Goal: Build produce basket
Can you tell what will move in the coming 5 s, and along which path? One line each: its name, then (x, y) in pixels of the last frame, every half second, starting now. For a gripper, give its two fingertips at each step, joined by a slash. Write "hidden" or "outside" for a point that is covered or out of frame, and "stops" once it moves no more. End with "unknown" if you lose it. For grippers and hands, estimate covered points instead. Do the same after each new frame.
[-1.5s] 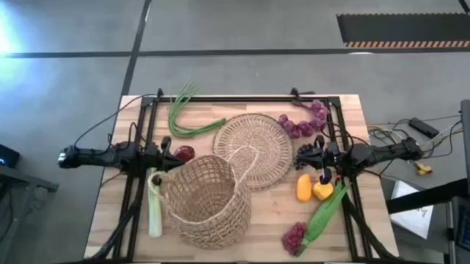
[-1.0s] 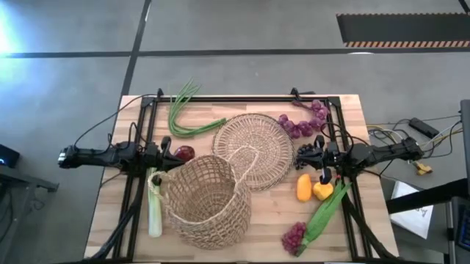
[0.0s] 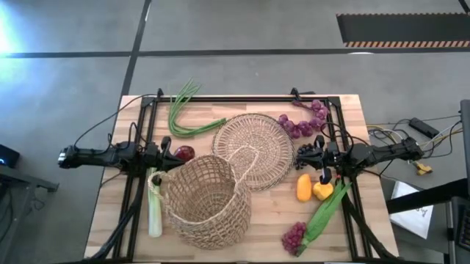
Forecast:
woven basket with handles: (207, 201) (207, 201) (207, 201) (207, 201) (207, 201) (207, 201) (211, 196) (230, 168) (241, 130) (242, 131) (228, 154)
robot's right gripper: (296, 160)/(296, 160) (296, 158)/(296, 158) (295, 168)/(295, 168) (258, 171)/(258, 164) (245, 154)/(253, 143) (245, 155)/(252, 147) (251, 147)/(251, 146) (251, 116)/(252, 116) (253, 91)/(253, 91) (250, 96)/(250, 95) (251, 105)/(251, 104)

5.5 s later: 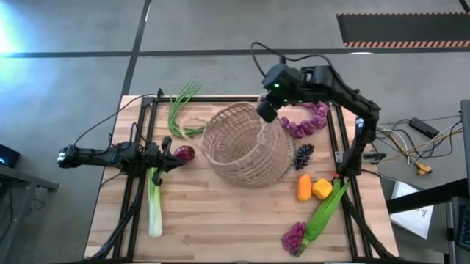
robot's right gripper: (267, 98)/(267, 97) (270, 87)/(272, 83) (277, 83)/(280, 77) (268, 145)/(270, 142) (294, 178)/(296, 174) (305, 171)/(309, 165) (301, 167)/(304, 164) (299, 165)/(299, 165) (296, 165)/(296, 164) (296, 167)/(297, 162) (295, 164)/(295, 162)

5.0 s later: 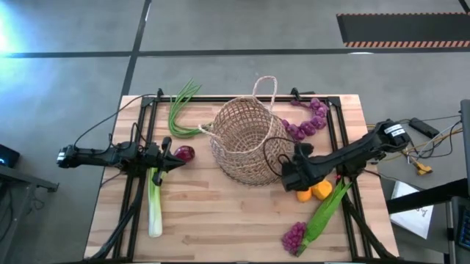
woven basket with handles: (251, 140) (251, 140) (251, 140) (251, 140) (251, 140) (251, 140) (251, 138) (250, 134) (249, 131) stops
robot's right gripper: (295, 163)/(296, 162) (297, 163)/(297, 163) (296, 150)/(296, 150) (288, 133)/(288, 133) (257, 120)/(257, 120) (238, 110)/(238, 110) (241, 127)/(241, 127) (241, 124)/(241, 124) (240, 108)/(242, 104) (245, 138)/(246, 134) (270, 184)/(270, 182)

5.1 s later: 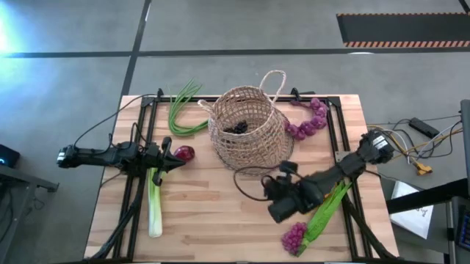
corn in green husk: (323, 215) (323, 215) (324, 216) (325, 217) (326, 217) (325, 216) (306, 208) (257, 173) (234, 107) (238, 82) (243, 92)
orange mango: hidden (304, 188) (303, 188) (302, 188) (300, 188) (289, 188) (282, 188) stops
yellow bell pepper: (322, 189) (322, 189) (321, 188) (320, 188) (317, 187) (307, 187) (299, 188) stops
robot's right gripper: (273, 187)/(274, 184) (304, 212)/(307, 207) (319, 223)/(333, 218) (317, 219)/(335, 215) (314, 218)/(331, 214) (320, 217)/(327, 215) (308, 208)/(310, 206) (263, 175)/(265, 172) (230, 92)/(232, 89) (240, 92)/(241, 90) (242, 99)/(247, 94)

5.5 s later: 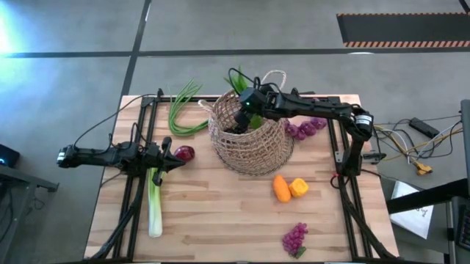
corn in green husk: (248, 101) (239, 105) stops
orange mango: (281, 188) (281, 188) (281, 188) (281, 188) (281, 188) (281, 188) hidden (260, 190) (226, 127) (243, 117) (247, 132)
robot's right gripper: (243, 106)/(250, 98) (242, 109)/(251, 98) (236, 152)/(240, 139) (268, 201)/(272, 190) (273, 191)/(283, 178) (277, 191)/(288, 179) (278, 194)/(287, 184) (253, 196)/(257, 185) (224, 129)/(229, 118) (236, 120)/(240, 113) (244, 140)/(246, 131)

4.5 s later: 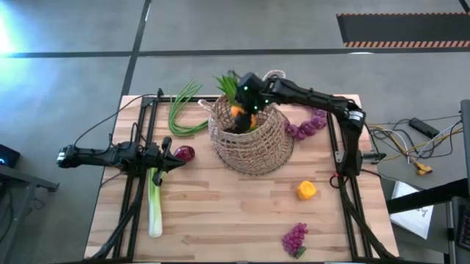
woven basket with handles: (248, 129) (248, 130) (249, 130) (251, 149) (253, 188) (253, 205) (253, 205) (251, 198) (245, 164) (239, 142) (244, 130)
round woven tray: (254, 139) (254, 139) (254, 139) (255, 152) (256, 174) (256, 177) (256, 177) (255, 172) (255, 149) (253, 138) (253, 137)
black grape bunch: (236, 129) (235, 132) (236, 132) (237, 150) (238, 187) (239, 200) (239, 200) (238, 194) (233, 162) (225, 136) (236, 126)
corn in green husk: (239, 105) (237, 106) (238, 105) (240, 122) (238, 170) (231, 205) (231, 205) (231, 197) (229, 164) (225, 150) (229, 133)
orange mango: (243, 117) (247, 132) (245, 140) (247, 164) (251, 203) (254, 221) hidden hidden hidden (233, 168) hidden
robot's right gripper: (236, 120)/(240, 113) (244, 140)/(246, 131) (245, 143)/(248, 131) (246, 128)/(251, 112) (246, 138)/(251, 122) (245, 138)/(251, 121) (247, 169)/(249, 152) (246, 153)/(247, 147) (247, 122)/(248, 121) (245, 100)/(246, 99) (259, 88)/(259, 87)

